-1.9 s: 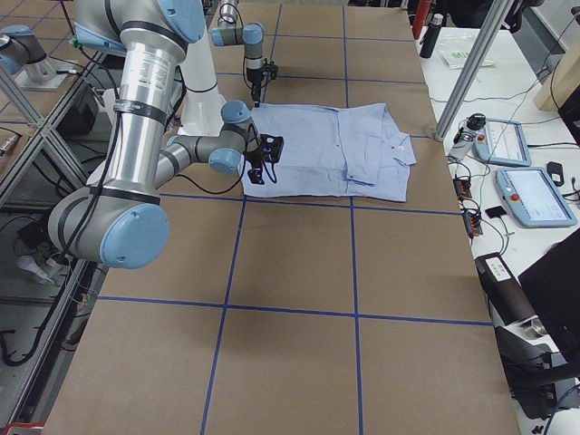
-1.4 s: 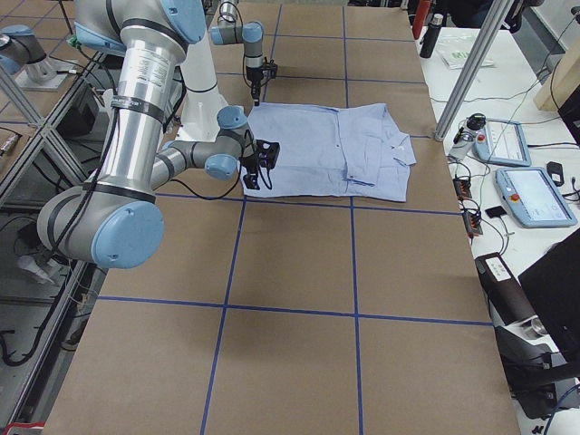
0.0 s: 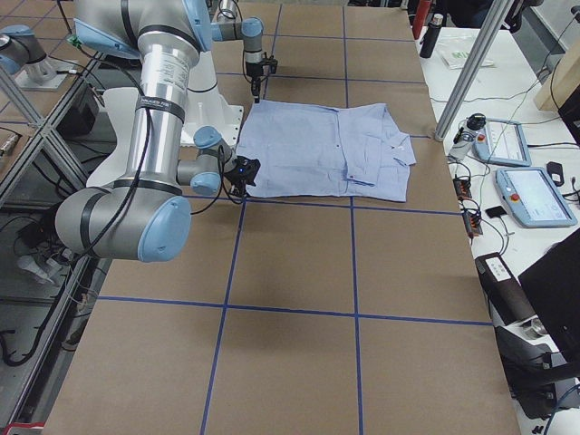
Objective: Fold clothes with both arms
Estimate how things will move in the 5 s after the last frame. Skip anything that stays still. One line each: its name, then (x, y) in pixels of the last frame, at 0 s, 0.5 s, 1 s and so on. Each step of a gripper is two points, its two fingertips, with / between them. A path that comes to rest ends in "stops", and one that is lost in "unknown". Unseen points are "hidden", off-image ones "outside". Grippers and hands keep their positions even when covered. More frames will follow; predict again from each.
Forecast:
light blue shirt: (325, 150) (325, 150) (325, 149) (319, 144) (310, 136) (311, 134) (319, 137) (327, 139) (331, 141) stops
robot's left gripper: (258, 104)/(258, 104) (258, 104)/(258, 104) (258, 104)/(258, 104) (253, 88)/(253, 88) (241, 57)/(241, 57) (265, 69)/(265, 69) (300, 66)/(300, 66) (320, 64)/(320, 64) (344, 73)/(344, 73) (356, 92)/(356, 92) (360, 92)/(360, 92)
robot's right gripper: (254, 187)/(249, 197) (250, 190)/(246, 199) (248, 193)/(248, 194) (242, 171)/(242, 171) (231, 140)/(231, 140) (257, 138)/(257, 138) (295, 146)/(295, 146) (327, 128)/(327, 128) (347, 137)/(347, 138) (357, 165)/(357, 165) (359, 175)/(359, 175)

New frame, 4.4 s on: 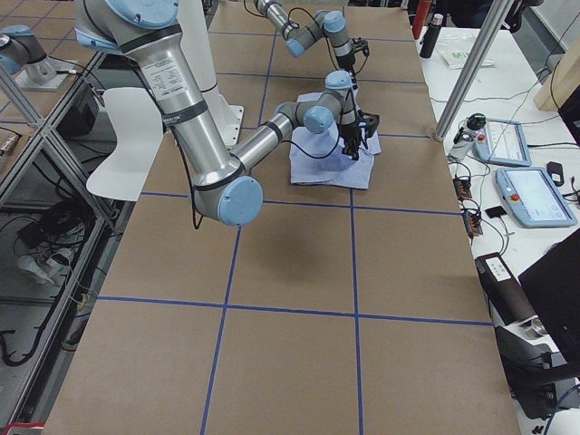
light blue shirt: (333, 141) (334, 140) (335, 140) (335, 140) (335, 140) (335, 140) (335, 139) (331, 134) (328, 130) (336, 123) (347, 115)
robot's left gripper: (355, 89)/(355, 89) (359, 93)/(359, 93) (360, 91)/(359, 92) (349, 77)/(347, 84) (325, 84)/(320, 90) (314, 93)/(311, 97) (308, 96)/(306, 100) (305, 96)/(304, 98) (305, 88)/(305, 89) (346, 77)/(345, 77) (381, 80)/(381, 81)
robot's right gripper: (356, 159)/(356, 159) (359, 174)/(359, 174) (359, 172)/(358, 175) (360, 157)/(355, 175) (357, 154)/(352, 173) (356, 153)/(352, 173) (356, 154)/(351, 173) (356, 153)/(351, 172) (356, 152)/(351, 171) (354, 148)/(349, 168) (350, 142)/(345, 161)

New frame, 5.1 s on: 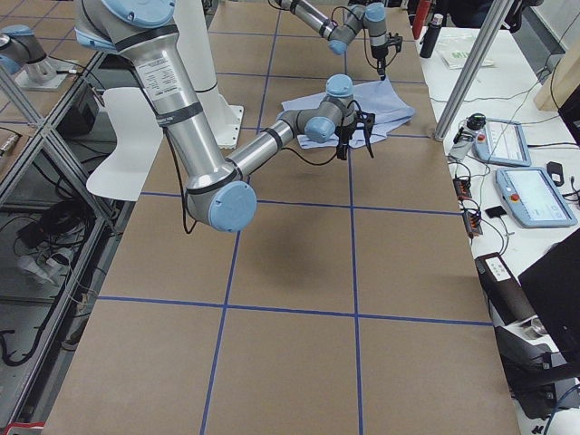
robot's left gripper: (383, 81)/(383, 81) (375, 70)/(373, 77) (369, 66)/(366, 73) (367, 65)/(363, 72) (366, 65)/(363, 72) (366, 66)/(363, 73) stops
robot's right gripper: (349, 140)/(344, 159) (339, 127)/(331, 145) (326, 128)/(316, 143) (315, 136)/(304, 148) (308, 139)/(299, 149) (305, 143)/(301, 148) (298, 140)/(297, 140) (287, 133)/(287, 133) (288, 130)/(284, 134) (297, 122)/(291, 137) (304, 123)/(305, 135)

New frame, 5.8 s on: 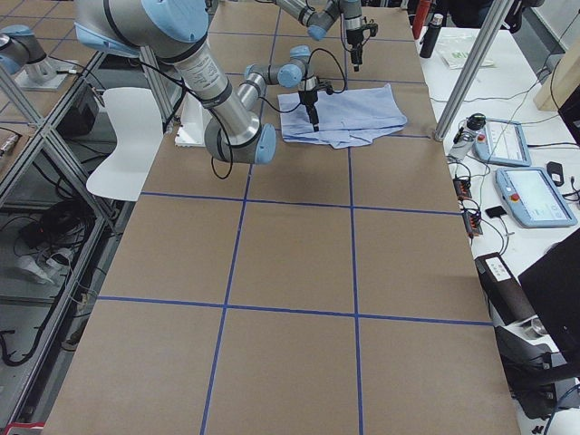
robot's right gripper: (313, 124)/(317, 132) (315, 127)/(320, 133) (314, 127)/(319, 133) (314, 130)/(320, 136) (319, 148)/(327, 154) (321, 143)/(329, 151) (331, 118)/(336, 128) (327, 117)/(332, 126) (326, 124)/(331, 132) (327, 126)/(333, 133) (330, 129)/(335, 136)

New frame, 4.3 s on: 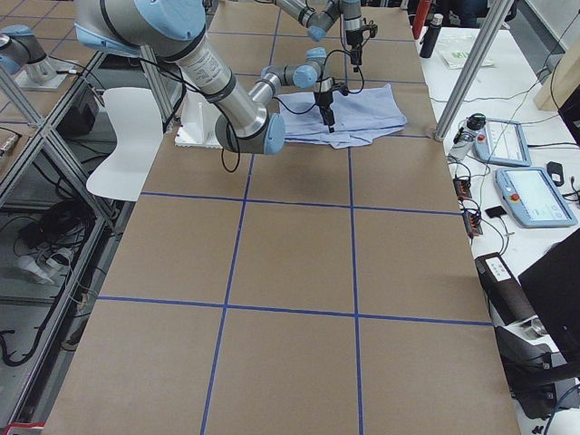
robot's left gripper: (360, 67)/(356, 74) (359, 68)/(356, 74) (359, 68)/(356, 74) (359, 68)/(356, 74) (344, 72)/(341, 77) (309, 81)/(308, 85) (292, 90)/(292, 96) (284, 96)/(285, 102) (283, 100)/(283, 103) stops
robot's right gripper: (327, 126)/(332, 133) (329, 127)/(334, 134) (331, 135)/(338, 141) (328, 157)/(336, 165) (321, 136)/(323, 149) (309, 122)/(304, 138) (306, 120)/(299, 136) (305, 120)/(298, 136) (305, 119)/(298, 136) (301, 121)/(292, 136) (294, 125)/(282, 137)

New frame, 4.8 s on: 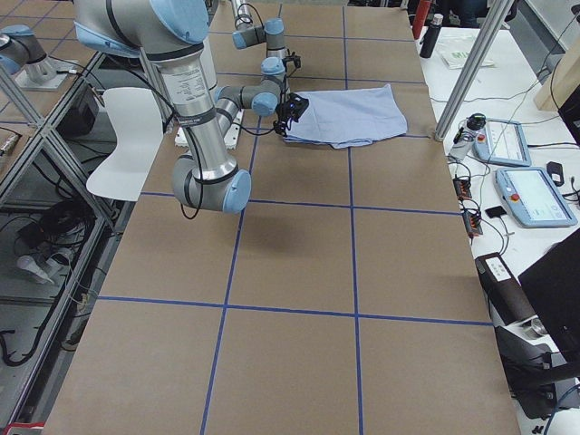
light blue shirt: (342, 116) (342, 116) (342, 116) (342, 116) (342, 116) (342, 116) (342, 116) (332, 115) (325, 115) (319, 116) (314, 116)
robot's left gripper: (283, 102)/(283, 102) (282, 101)/(282, 101) (282, 100)/(282, 100) (282, 100)/(282, 100) (282, 100)/(282, 100) (282, 100)/(282, 100) (281, 100)/(281, 100) (273, 89)/(273, 89) (262, 74)/(262, 74) (264, 79)/(264, 79) (284, 69)/(284, 69)
robot's right gripper: (296, 123)/(286, 137) (292, 129)/(281, 139) (292, 131)/(283, 138) (292, 131)/(284, 138) (291, 133)/(283, 139) (289, 133)/(287, 135) (290, 129)/(289, 129) (281, 109)/(281, 109) (269, 102)/(269, 102) (274, 110)/(274, 110) (288, 102)/(288, 102)

